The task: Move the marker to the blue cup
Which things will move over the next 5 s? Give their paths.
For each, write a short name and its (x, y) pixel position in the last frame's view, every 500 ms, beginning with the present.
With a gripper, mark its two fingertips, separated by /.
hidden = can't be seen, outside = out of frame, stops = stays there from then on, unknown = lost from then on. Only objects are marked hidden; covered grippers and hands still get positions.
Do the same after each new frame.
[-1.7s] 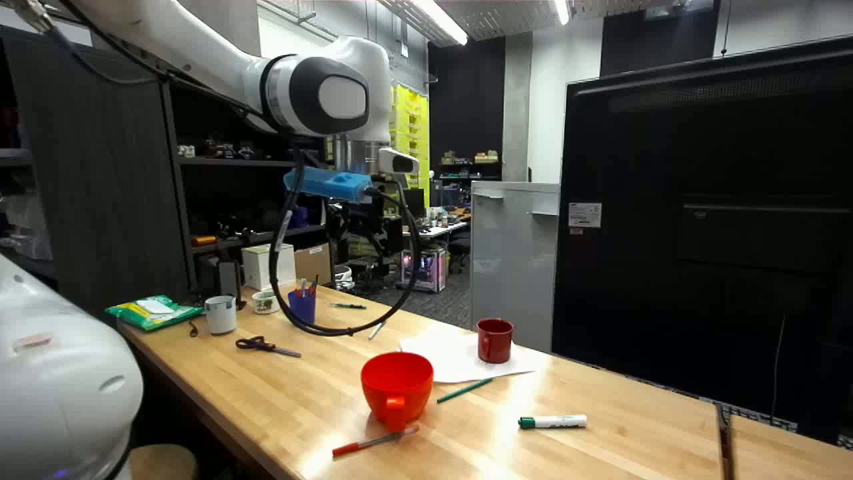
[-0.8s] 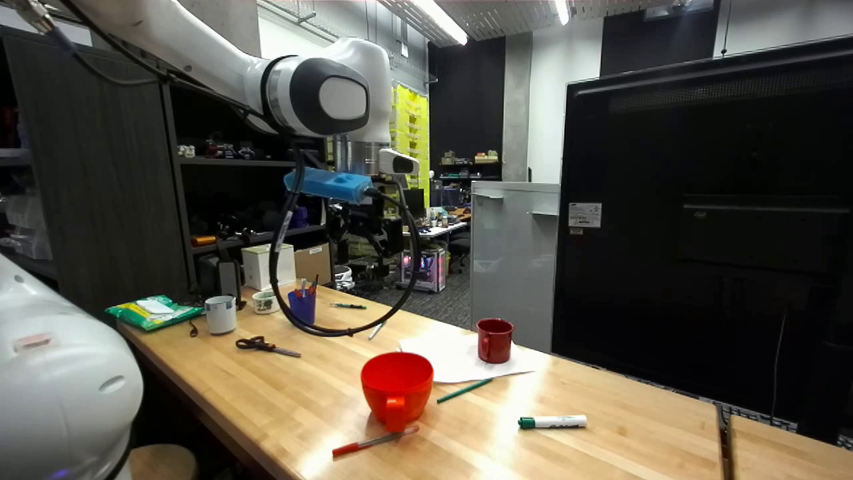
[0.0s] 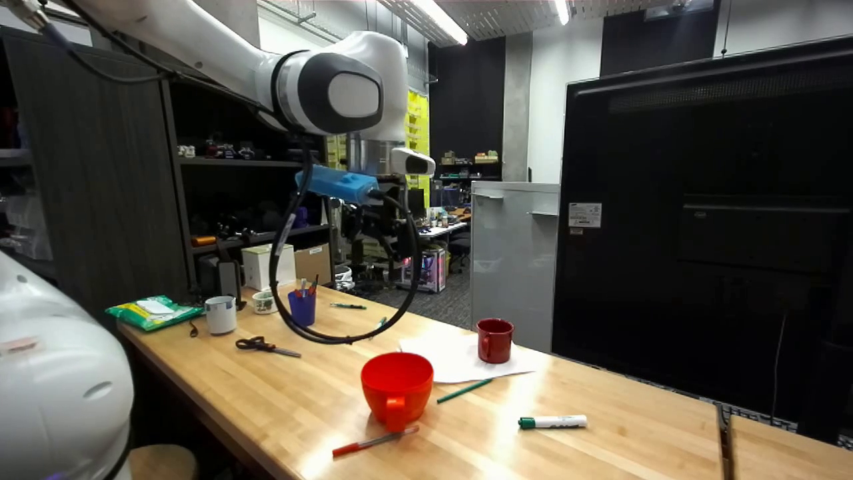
gripper: (394, 283)/(360, 268) (444, 301)/(418, 280) (464, 312)/(442, 289) (465, 326)/(444, 301) (487, 364)/(466, 337) (513, 390)/(492, 361) (521, 408)/(504, 377) (524, 405)/(508, 373) (523, 424)/(507, 392) (535, 440)/(518, 407) (543, 443)/(527, 410)

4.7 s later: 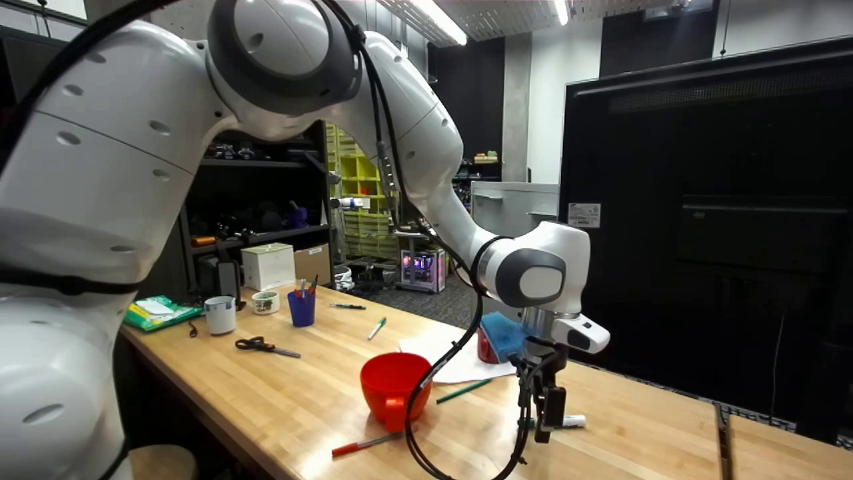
white marker with green cap: (552, 421) (552, 421) (552, 421) (553, 420) (546, 405) (527, 378) (517, 367) (507, 356) (499, 350) (475, 321) (442, 294)
gripper: (541, 441)/(524, 409) (545, 447)/(530, 416) (542, 433)/(535, 418) (544, 430)/(541, 423) (539, 416)/(535, 410) (520, 387)/(515, 382) (508, 362)/(501, 358) (505, 363)/(498, 358) (501, 362)/(494, 358) (475, 332)/(467, 330) (444, 303)/(436, 303)

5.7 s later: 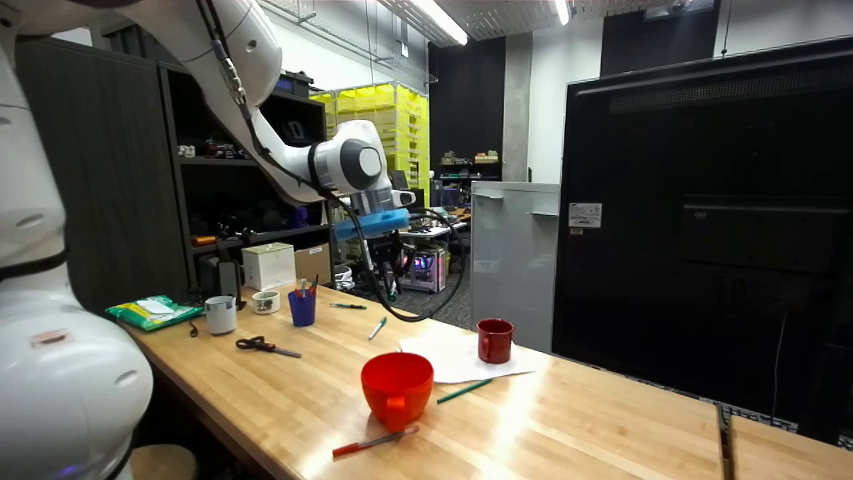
white marker with green cap: (399, 285) (374, 287) (373, 287) (370, 288) (357, 283) (344, 277) (338, 273) (334, 269) (334, 270) (326, 267) (317, 262)
gripper: (401, 295)/(393, 296) (380, 297)/(371, 299) (379, 297)/(371, 299) (378, 298)/(370, 300) (358, 290)/(351, 293) (352, 281)/(346, 284) (352, 270)/(347, 273) (347, 266)/(343, 269) (347, 266)/(343, 269) (343, 266)/(339, 268) (329, 257)/(327, 259)

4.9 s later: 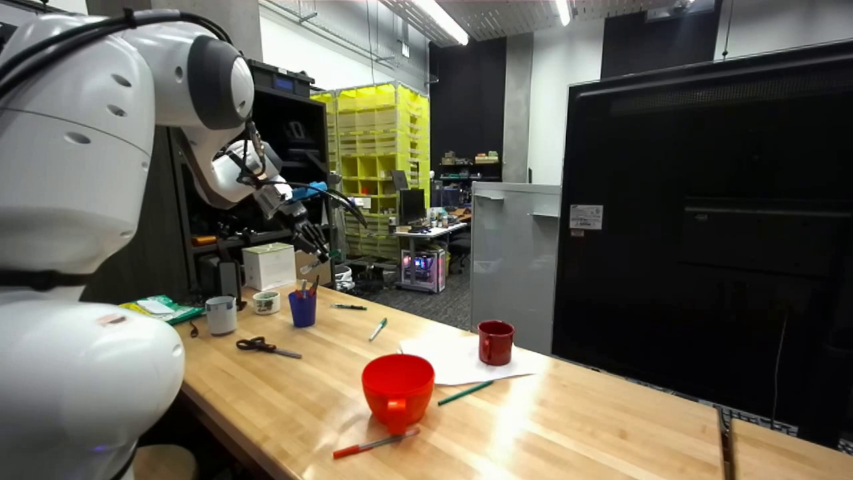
white marker with green cap: (317, 263) (315, 262) (312, 261) (313, 266) (313, 267) (313, 270) (313, 275) (313, 278) (310, 290) stops
gripper: (330, 258)/(328, 261) (330, 258)/(329, 260) (321, 256)/(321, 257) (321, 259)/(321, 261) (319, 261)/(319, 262) (318, 264)/(318, 265) (319, 268)/(319, 270) (319, 271)/(319, 272) (319, 273)/(319, 275) (317, 270)/(317, 276) (315, 264)/(313, 273)

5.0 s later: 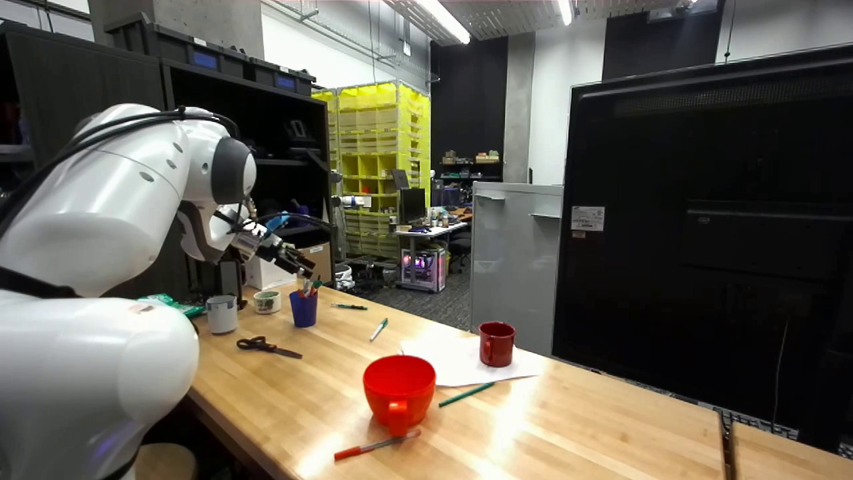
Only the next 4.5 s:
gripper: (315, 264)/(313, 273) (325, 258)/(319, 268) (325, 264)/(318, 277) (305, 264)/(293, 277) (293, 263)/(277, 278) (318, 276)/(295, 292) (340, 292)/(310, 304) (346, 292)/(314, 304) (369, 294)/(335, 301) (385, 292)/(351, 294)

